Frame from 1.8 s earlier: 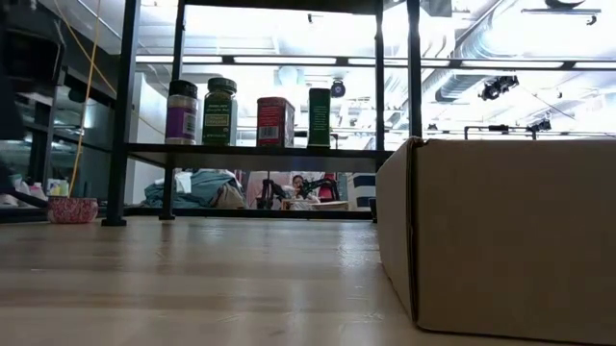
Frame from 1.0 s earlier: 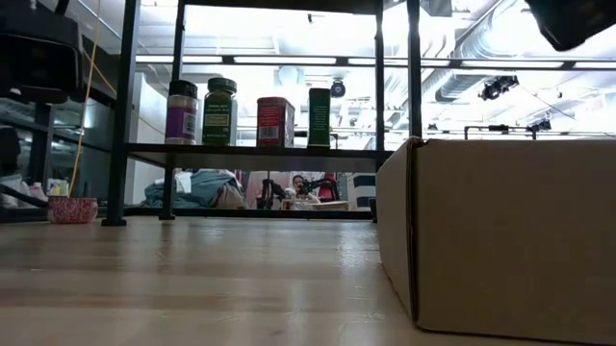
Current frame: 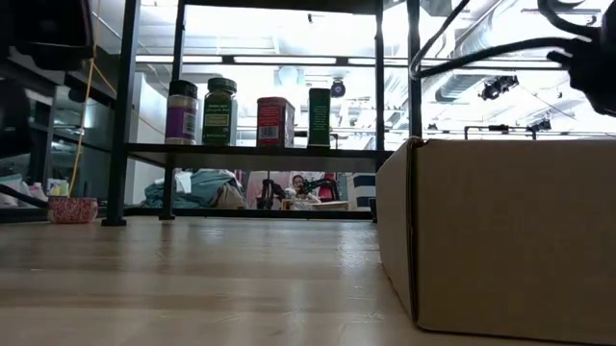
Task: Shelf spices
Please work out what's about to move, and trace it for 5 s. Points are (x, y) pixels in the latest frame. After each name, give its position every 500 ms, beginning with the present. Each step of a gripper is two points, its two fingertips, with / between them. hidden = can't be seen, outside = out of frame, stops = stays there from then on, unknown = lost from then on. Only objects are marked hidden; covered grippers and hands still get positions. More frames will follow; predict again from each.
small glass spice jar: hidden hidden hidden hidden (400, 15) (390, 100) (372, 114) (376, 170) (379, 204) hidden hidden
robot's right gripper: outside outside outside outside (382, 2)/(402, 27) (374, 103)/(397, 111) (357, 118)/(378, 124) (347, 129)/(379, 136) (349, 112)/(380, 119) (391, 142)/(444, 157) (412, 185)/(479, 200)

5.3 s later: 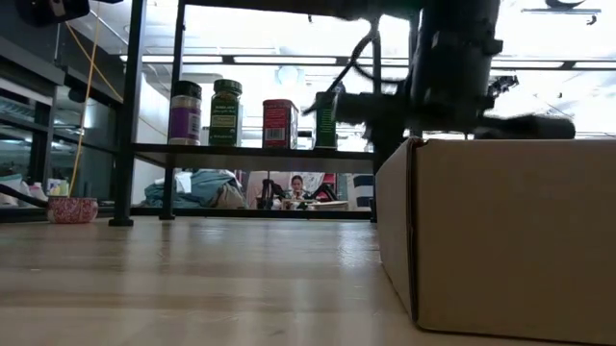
small glass spice jar: hidden hidden (401, 116) (375, 108) (380, 133) stops
robot's left gripper: outside outside (126, 3)/outside (139, 20)/outside (141, 20)/outside (146, 19)/outside (145, 20)/outside (148, 17)/outside (148, 15)/outside outside outside
robot's right gripper: (401, 217)/(462, 225) (417, 239)/(456, 242) (380, 109)/(405, 121) (356, 97)/(376, 100) (365, 124)/(385, 127) (356, 125)/(375, 126) (347, 124)/(382, 126) (341, 114)/(376, 111) (336, 89)/(371, 81) (323, 23)/(356, 23) (342, 111)/(342, 111)

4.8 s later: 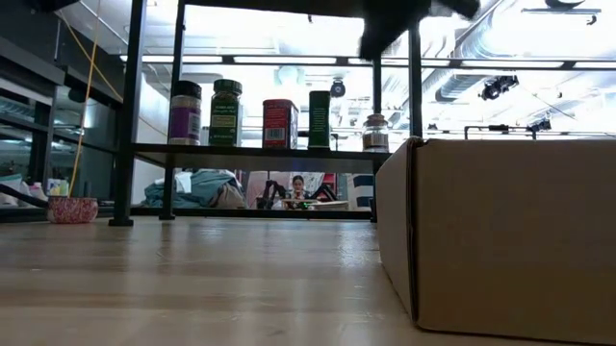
robot's left gripper: outside outside outside outside outside (150, 17)/(150, 16) (161, 86)/(161, 86) (183, 91)/(183, 91) (198, 100)/(198, 100) (197, 103)/(197, 103) (195, 110)/(195, 110)
robot's right gripper: (362, 58)/(366, 60) (317, 109)/(317, 109) (309, 102)/(309, 102) (307, 29)/(307, 29) outside outside (443, 12)/(443, 12) (371, 106)/(371, 106) (396, 173)/(396, 173) (428, 189)/(428, 189) (460, 231)/(460, 231)

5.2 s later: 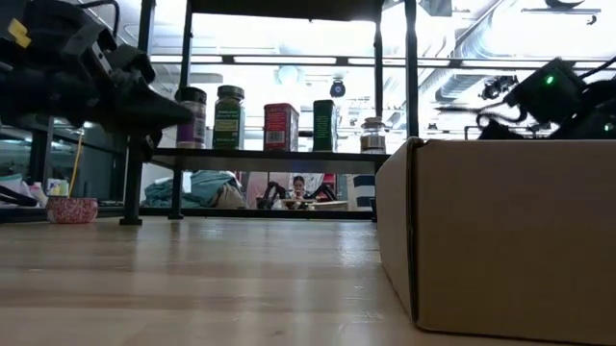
robot's left gripper: (193, 104)/(193, 104) (172, 29)/(172, 29) (163, 7)/(163, 6) outside outside outside outside outside outside (141, 56)/(141, 56) (145, 59)/(145, 59)
robot's right gripper: (459, 223)/(459, 223) (447, 135)/(447, 135) (466, 68)/(466, 68) (476, 51)/(476, 51) (483, 44)/(483, 44) (485, 47)/(485, 47) (498, 77)/(498, 77) (497, 80)/(497, 80) stops

